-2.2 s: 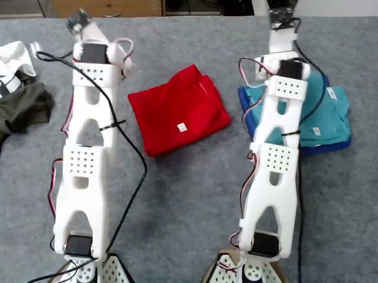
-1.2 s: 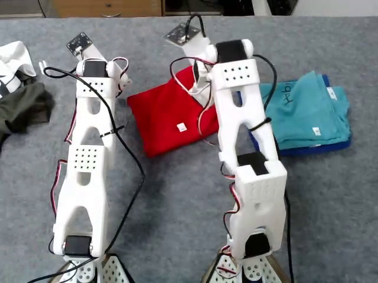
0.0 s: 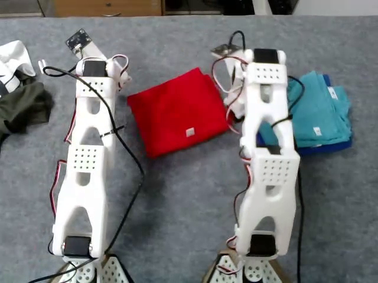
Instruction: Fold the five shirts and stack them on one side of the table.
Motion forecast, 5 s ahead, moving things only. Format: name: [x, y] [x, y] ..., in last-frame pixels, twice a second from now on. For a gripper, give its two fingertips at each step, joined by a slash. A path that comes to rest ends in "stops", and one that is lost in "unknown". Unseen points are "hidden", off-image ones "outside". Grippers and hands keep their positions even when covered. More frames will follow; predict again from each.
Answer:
left gripper: [114, 96]/[109, 99] [112, 90]/[106, 92] [124, 95]/[115, 98] [127, 99]/[116, 102] [119, 96]/[110, 99] [127, 105]/[121, 107] stops
right gripper: [242, 119]/[247, 116] [222, 98]/[227, 95] [212, 99]/[217, 96] [216, 97]/[222, 94] [222, 92]/[228, 89] [227, 101]/[233, 98] [229, 116]/[235, 113] [232, 113]/[237, 111] [230, 110]/[236, 107] [225, 112]/[230, 110] [227, 117]/[232, 114]

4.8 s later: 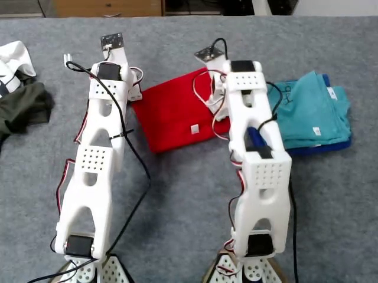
left gripper: [127, 106]/[122, 107] [125, 106]/[120, 107] [123, 106]/[118, 107] [122, 106]/[116, 107] [122, 106]/[114, 107] [122, 106]/[111, 107] [125, 94]/[112, 95] [129, 101]/[117, 100] [103, 132]/[88, 135] [83, 158]/[66, 163] [84, 161]/[67, 166]
right gripper: [224, 120]/[229, 117] [231, 113]/[236, 110] [237, 106]/[243, 103] [240, 104]/[245, 102] [235, 112]/[241, 109] [231, 120]/[236, 117] [250, 115]/[256, 112] [275, 138]/[282, 135] [264, 147]/[272, 145] [253, 150]/[263, 150] [241, 127]/[257, 131]

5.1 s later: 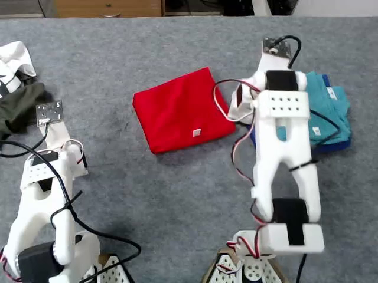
left gripper: [84, 162]/[67, 167] [84, 162]/[67, 167] [84, 162]/[67, 167] [84, 162]/[67, 167] [84, 162]/[67, 167] [84, 162]/[67, 167] [88, 124]/[70, 133] [131, 101]/[115, 111] [140, 101]/[124, 111] [143, 103]/[128, 112] [140, 105]/[134, 109]
right gripper: [239, 124]/[256, 129] [227, 120]/[245, 126] [217, 113]/[234, 118] [214, 111]/[229, 115] [216, 111]/[227, 114] [220, 110]/[226, 112] stops

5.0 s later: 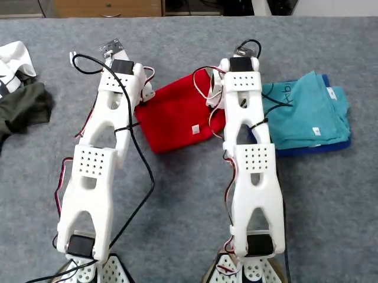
red folded shirt: [184, 110] [193, 93] [223, 75] [265, 86] [291, 93] [295, 99] [301, 102] [300, 105] stops
left gripper: [140, 106]/[135, 109] [144, 86]/[139, 90] [173, 78]/[168, 81] [216, 86]/[211, 88] [240, 94]/[234, 96] [234, 91]/[224, 94] [196, 75]/[181, 79] [150, 66]/[131, 70] outside outside outside
right gripper: [223, 110]/[228, 112] [233, 92]/[239, 93] [267, 77]/[272, 79] [308, 91]/[314, 93] [334, 101]/[340, 103] [338, 108]/[344, 110] [345, 116]/[350, 118] [348, 118]/[354, 120] [366, 105]/[374, 108] [371, 103]/[377, 106] [372, 102]/[377, 105]

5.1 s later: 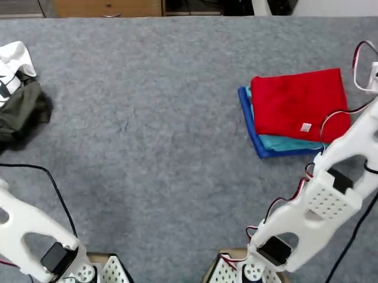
dark green printed shirt: [19, 113] [17, 103] [75, 124] [133, 146] [133, 145] [133, 144] [133, 143] [133, 143] [133, 143] [137, 141] [158, 139]
white printed shirt: [12, 68] [12, 67] [19, 81] [27, 96] [24, 95] [22, 94] [15, 92] [12, 94] stops
left gripper: outside outside outside [155, 159]/[148, 162] [87, 144]/[81, 147] [18, 128]/[13, 132] outside outside outside outside outside
right gripper: [373, 101]/[377, 104] [367, 114]/[376, 117] [353, 111]/[363, 113] [338, 107]/[350, 110] [289, 108]/[301, 106] [240, 108]/[253, 103] [215, 119]/[232, 112] [189, 140]/[204, 131] [168, 153]/[178, 145] [180, 132]/[185, 129] [223, 134]/[228, 131]

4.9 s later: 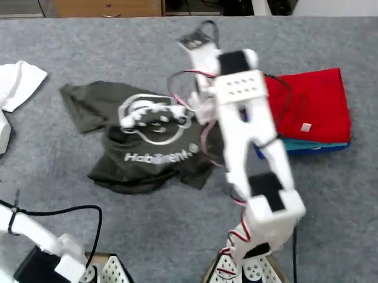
dark green printed shirt: [151, 135] [176, 148] [180, 149] [180, 149] [180, 149] [179, 149] [169, 151] [153, 152] [136, 151] [140, 154] [145, 154]
left gripper: outside [41, 170]/[20, 181] [88, 173]/[64, 179] [113, 174]/[90, 177] [124, 179]/[108, 180] [123, 181]/[116, 182] [85, 166]/[81, 168] [49, 151]/[45, 154] [27, 142]/[22, 146] [47, 163]/[34, 174] [61, 197]/[48, 204]
right gripper: [212, 122]/[217, 119] [244, 151]/[252, 146] [226, 129]/[236, 123] [196, 112]/[204, 106] [190, 114]/[196, 110] [190, 114]/[195, 110] [190, 114]/[195, 110] [186, 116]/[194, 110] [180, 119]/[194, 110] [181, 126]/[190, 120] [199, 127]/[204, 123]

